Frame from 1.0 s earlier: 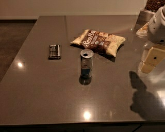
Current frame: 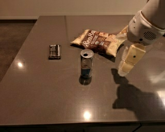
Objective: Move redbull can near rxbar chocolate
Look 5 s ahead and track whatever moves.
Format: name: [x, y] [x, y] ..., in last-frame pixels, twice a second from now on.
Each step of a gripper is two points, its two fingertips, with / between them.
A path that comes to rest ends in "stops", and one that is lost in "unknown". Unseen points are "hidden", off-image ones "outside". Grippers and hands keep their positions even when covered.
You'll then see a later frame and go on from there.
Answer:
blue and silver Red Bull can: [87, 64] [87, 64] [87, 64] [87, 64] [83, 60] [78, 55] [70, 50] [64, 49] [63, 50] [63, 51] [62, 52]
robot gripper: [121, 75]/[117, 37] [106, 75]/[105, 40] [91, 75]/[93, 42] [85, 72]/[88, 48] [80, 65]/[82, 48] [74, 56]/[76, 46] [66, 50]/[67, 42] [59, 49]/[61, 40] [57, 50]/[59, 42] [57, 51]/[59, 43] [57, 53]/[59, 44]

